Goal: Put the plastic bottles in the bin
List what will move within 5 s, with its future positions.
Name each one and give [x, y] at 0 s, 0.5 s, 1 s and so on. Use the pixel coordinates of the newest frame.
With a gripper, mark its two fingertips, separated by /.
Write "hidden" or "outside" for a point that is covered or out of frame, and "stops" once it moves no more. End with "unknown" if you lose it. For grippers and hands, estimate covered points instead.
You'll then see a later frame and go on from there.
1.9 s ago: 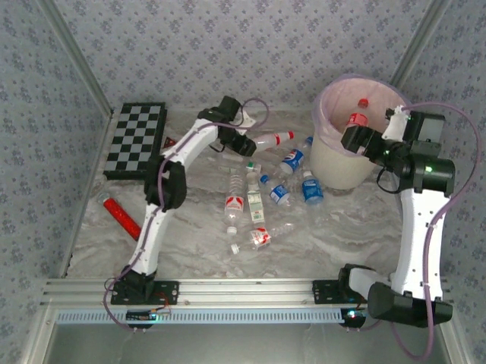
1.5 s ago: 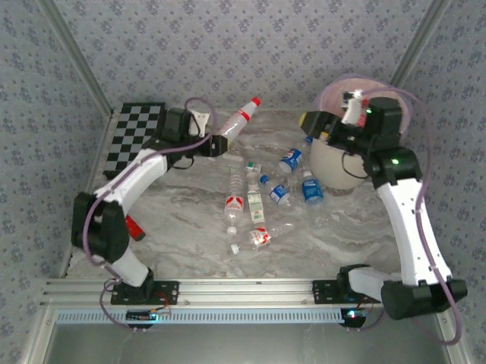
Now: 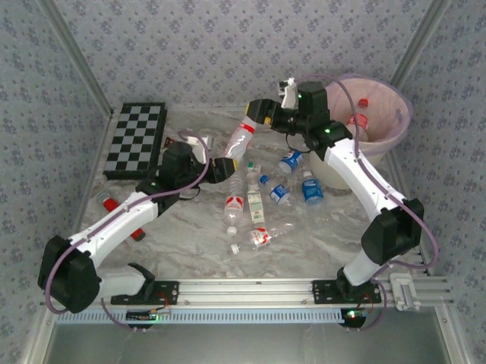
white bottle with red cap: [241, 138] [247, 137] [309, 124] [371, 114] [361, 129] [359, 131] [361, 130] [363, 128] stops
robot's left gripper: [226, 164]/[235, 164] [229, 164]/[240, 163] [224, 162]/[244, 162] [220, 164]/[242, 163] [217, 167]/[239, 167] [215, 169]/[238, 169] [215, 173]/[238, 172] [218, 174]/[241, 174] [258, 164]/[278, 169] [274, 163]/[294, 173] [275, 164]/[288, 171]
robot's right gripper: [247, 109]/[261, 116] [253, 114]/[259, 117] [328, 78]/[335, 81] [390, 79]/[400, 81] [363, 109]/[371, 110] [359, 119]/[366, 120] [355, 114]/[380, 117] [355, 104]/[389, 111] [352, 128]/[377, 140] [353, 129]/[377, 141] [358, 130]/[381, 143]

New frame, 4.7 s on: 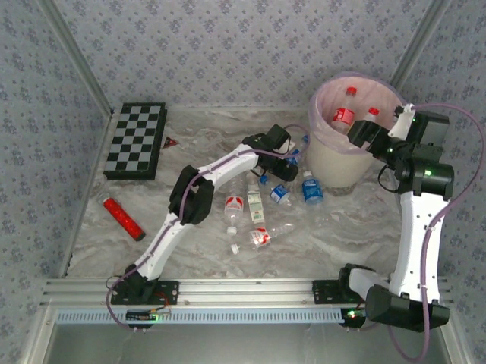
white bottle with red cap: [365, 127] [365, 127] [365, 127] [365, 127] [365, 127] [365, 127] [365, 127] [365, 127] [369, 132] [371, 134] [375, 133]
Pepsi bottle with blue cap: [290, 159] [289, 155] [256, 121] [247, 132] [258, 132] [276, 128] [333, 102] [369, 103] [362, 120] [361, 126] [361, 127]
robot's left gripper: [273, 166]/[291, 175] [274, 162]/[286, 169] [243, 133]/[256, 138] [241, 155]/[252, 158] [249, 150]/[259, 154] [256, 149]/[269, 154] [238, 153]/[259, 156] [222, 160]/[244, 160] [219, 163]/[241, 164] [217, 168]/[240, 168] [217, 169]/[240, 170]
robot's right gripper: [355, 129]/[378, 141] [358, 130]/[381, 142] [328, 109]/[342, 118] [259, 101]/[277, 107] [257, 109]/[274, 115] [272, 109]/[280, 113] [322, 81]/[333, 84] [389, 73]/[404, 77] [362, 105]/[373, 108] [358, 118]/[370, 121] [354, 99]/[385, 105]

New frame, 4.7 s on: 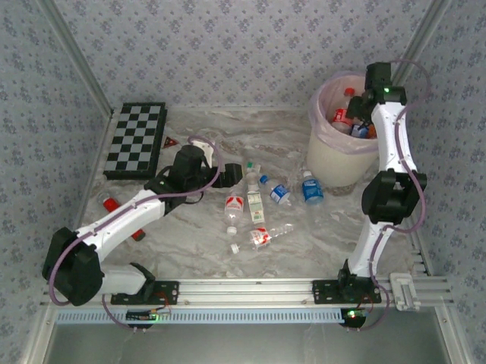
clear bottle with red-white label: [235, 201] [235, 201] [234, 200] [234, 199] [234, 198] [238, 172] [254, 156] [288, 136] [330, 100] [340, 102] [343, 113]
robot's left gripper: [217, 169]/[240, 169] [216, 171]/[239, 171] [214, 184]/[239, 181] [221, 213]/[241, 213] [226, 214]/[239, 214] [223, 181]/[235, 183] [253, 174]/[261, 178] [253, 174]/[264, 180] [245, 167]/[263, 175] [236, 170]/[256, 175] [235, 173]/[255, 176]
robot's right gripper: [355, 114]/[375, 119] [357, 92]/[390, 99] [341, 116]/[370, 126] [340, 122]/[366, 135] [338, 126]/[364, 139] [293, 127]/[311, 131] [263, 128]/[281, 132] [264, 128]/[274, 130] [332, 78]/[346, 81] [372, 56]/[390, 60] [344, 86]/[360, 87]

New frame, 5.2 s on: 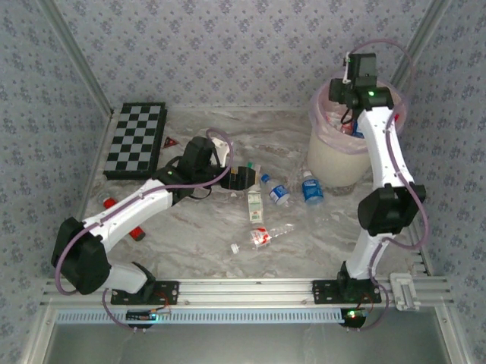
white bottle with red cap: [379, 131] hidden hidden hidden [368, 146] [368, 146] [368, 146] hidden hidden [368, 146] [368, 146]
clear bottle with red-white label: [343, 116] [339, 120] [334, 124] [334, 123] [335, 123] [335, 123] [335, 123] [335, 123] hidden hidden hidden
clear bottle with green cap: [230, 160] [230, 160] [230, 160] [230, 160] [230, 160] [230, 160] [233, 163] [227, 154] [233, 144] [245, 144] [252, 143]
robot's left gripper: [235, 173]/[255, 176] [232, 173]/[253, 176] [229, 173]/[250, 176] [226, 181]/[248, 171] [237, 177]/[254, 160] [241, 178]/[254, 164] [240, 172]/[247, 165] [230, 164]/[237, 158] [228, 158]/[235, 158] [244, 164]/[247, 166] [248, 168]/[252, 171]
robot's right gripper: [338, 89]/[353, 90] [330, 112]/[344, 113] [329, 107]/[357, 111] [356, 104]/[389, 113] [354, 138]/[385, 150] [361, 144]/[392, 157] [361, 143]/[391, 157] [355, 131]/[381, 145] [280, 117]/[300, 119] [247, 127]/[264, 128] [248, 127]/[256, 127]

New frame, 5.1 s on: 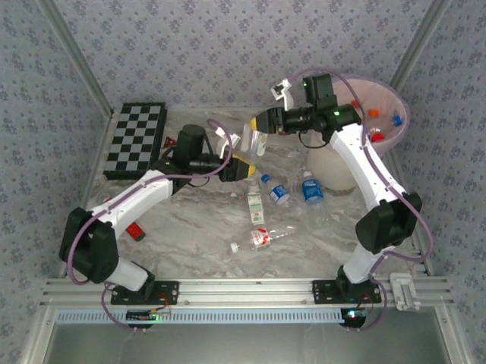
clear bottle with green cap: [253, 143] [351, 93] [363, 98] [355, 112] [341, 117] [338, 118] [338, 122] [339, 124] stops
square bottle with white cap: [255, 201] [255, 201] [255, 201] [255, 201] [255, 201] [255, 201] [255, 201] [255, 201] [254, 201] [252, 199] [243, 184]
robot's left gripper: [249, 165]/[254, 169] [228, 152]/[246, 160] [224, 158]/[244, 163] [223, 160]/[243, 164] [222, 164]/[242, 167] [220, 165]/[241, 168] [219, 171]/[241, 174] [236, 187]/[258, 191] [241, 211]/[266, 213] [242, 217]/[263, 218] [239, 210]/[252, 210]
robot's right gripper: [253, 125]/[260, 126] [353, 72]/[368, 74] [378, 85]/[395, 90] [357, 92]/[372, 97] [338, 107]/[351, 112] [333, 107]/[348, 113] [344, 97]/[373, 107] [353, 111]/[382, 124] [348, 127]/[376, 140] [348, 129]/[375, 142] [342, 133]/[367, 147]

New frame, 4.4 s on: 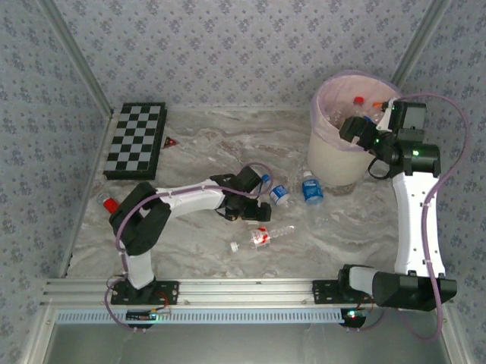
white bottle with red cap: hidden hidden [367, 140] [367, 140] [367, 140] hidden [367, 140] [367, 140] [362, 140] [345, 140] [342, 140]
Pepsi bottle with blue cap: [365, 124] [365, 124] [365, 124] [365, 124] [365, 124] [365, 124] [365, 125] [364, 126] [360, 126] [343, 127] [339, 127]
clear bottle with red-white label: [336, 123] [336, 123] [336, 123] [336, 123] [336, 123] hidden [335, 123] [334, 123] [329, 122] [309, 121] [306, 121]
square bottle with white cap: [254, 201] [244, 186] [235, 171] [240, 159] [254, 162] [280, 143] [327, 109] [350, 105] [347, 106] [330, 111] [327, 111]
white bin with pink liner: [352, 128] [352, 128] [352, 128] [352, 128] [352, 128] [352, 128] [352, 128] [352, 128] [347, 128] [326, 129] [323, 130]
robot's left gripper: [241, 217]/[265, 218] [242, 213]/[256, 214] [232, 193]/[245, 192] [232, 176]/[243, 176] [252, 180]/[260, 183] [256, 180]/[265, 184] [245, 173]/[262, 182] [242, 177]/[261, 185] [238, 181]/[258, 189] stops
robot's right gripper: [348, 128]/[376, 142] [344, 134]/[371, 147] [331, 130]/[354, 143] [273, 142]/[287, 146] [253, 138]/[267, 142] [260, 136]/[267, 138] [351, 71]/[363, 74] [373, 64]/[386, 67] [358, 72]/[369, 76] [346, 83]/[354, 89] [334, 86]/[349, 94]

